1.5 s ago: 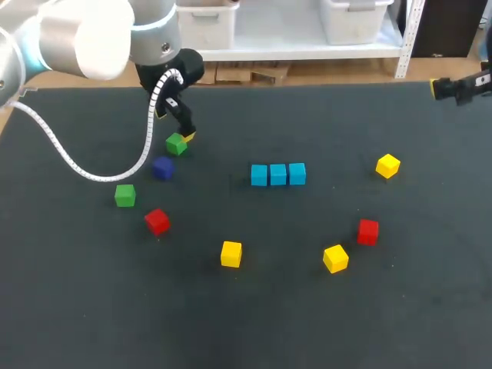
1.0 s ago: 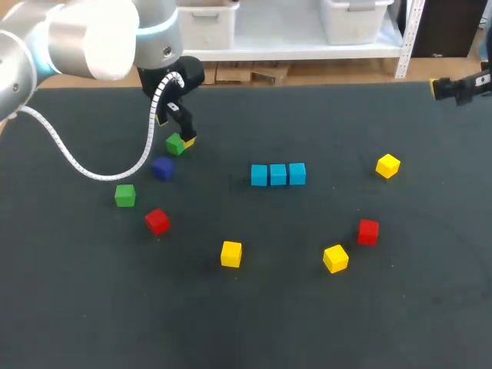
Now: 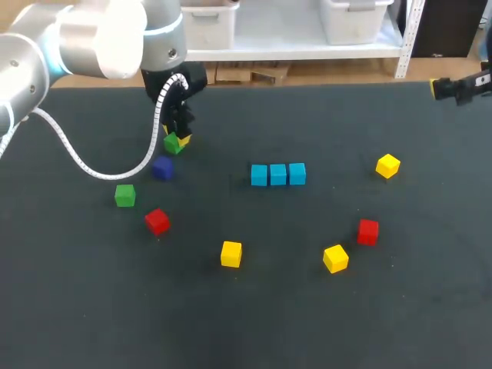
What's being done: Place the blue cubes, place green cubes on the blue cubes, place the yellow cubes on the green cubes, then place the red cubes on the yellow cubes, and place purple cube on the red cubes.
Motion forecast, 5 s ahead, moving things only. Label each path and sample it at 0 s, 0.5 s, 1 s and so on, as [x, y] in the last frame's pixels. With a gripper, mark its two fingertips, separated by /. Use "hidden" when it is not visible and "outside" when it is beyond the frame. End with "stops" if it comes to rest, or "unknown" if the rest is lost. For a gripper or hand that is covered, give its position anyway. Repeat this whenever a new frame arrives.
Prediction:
green cube: [175, 143] [183, 135] [192, 127] [212, 116] [234, 120] [253, 128] [265, 139] [274, 146] [283, 154] [289, 159] [290, 161]
robot's left gripper: [172, 134]/[182, 143] [177, 132]/[183, 140] [196, 118]/[199, 127] [217, 107]/[220, 117] [240, 111]/[242, 121] [260, 119]/[260, 130] [275, 131]/[274, 141] [290, 138]/[288, 149] [294, 147]/[292, 157] [298, 152]/[296, 162] [300, 155]/[297, 165]

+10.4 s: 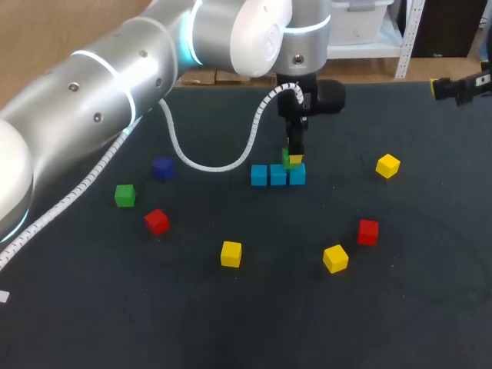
robot's left gripper: [295, 150]/[296, 160] [295, 153]/[296, 163] [295, 154]/[296, 163] [295, 154]/[296, 164] [295, 146]/[297, 173] [294, 149]/[296, 168] [294, 153]/[295, 167] [293, 156]/[294, 166] [294, 150]/[295, 172] [290, 131]/[292, 161] [260, 111]/[266, 141]

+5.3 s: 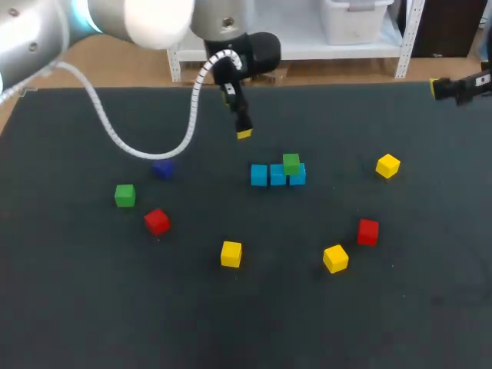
robot's left gripper: [232, 102]/[244, 134] [185, 100]/[205, 132] [151, 119]/[175, 149] [149, 115]/[173, 146] [134, 121]/[160, 150] [112, 137]/[143, 161] [102, 158]/[134, 182] [102, 168]/[137, 185] [106, 173]/[143, 188] [97, 183]/[136, 196] [104, 183]/[140, 197]

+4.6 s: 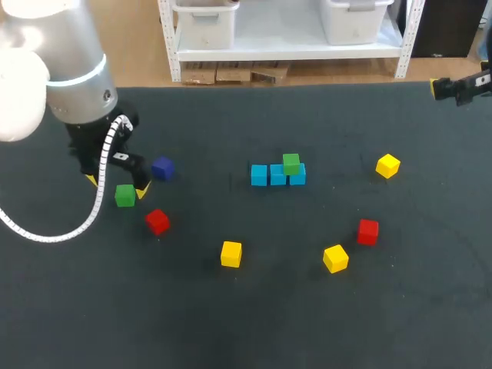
green cube: [125, 195] [125, 195] [125, 195] [125, 195] [125, 195] [125, 195] [125, 195] [126, 195] [127, 191] [135, 168] [157, 150]
robot's left gripper: [99, 183]/[138, 195] [103, 181]/[136, 197] [98, 170]/[116, 195] [102, 174]/[108, 203] [114, 179]/[111, 210] [125, 178]/[120, 210] [126, 183]/[120, 213] [125, 191]/[123, 203] [124, 187]/[123, 198] [132, 162]/[132, 172] [154, 144]/[154, 155]

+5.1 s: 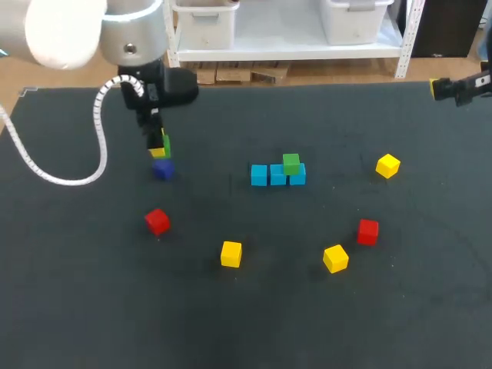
green cube: [161, 147] [187, 140] [206, 139] [221, 141] [234, 145] [231, 142] [232, 143] [237, 146] [250, 148] [258, 152] [263, 155]
robot's left gripper: [159, 141]/[159, 152] [186, 134]/[185, 145] [204, 133]/[204, 144] [219, 136]/[219, 146] [232, 139]/[233, 150] [229, 136]/[230, 147] [229, 136]/[229, 147] [234, 142]/[235, 152] [249, 143]/[249, 153] [256, 147]/[256, 157] [262, 152]/[262, 161]

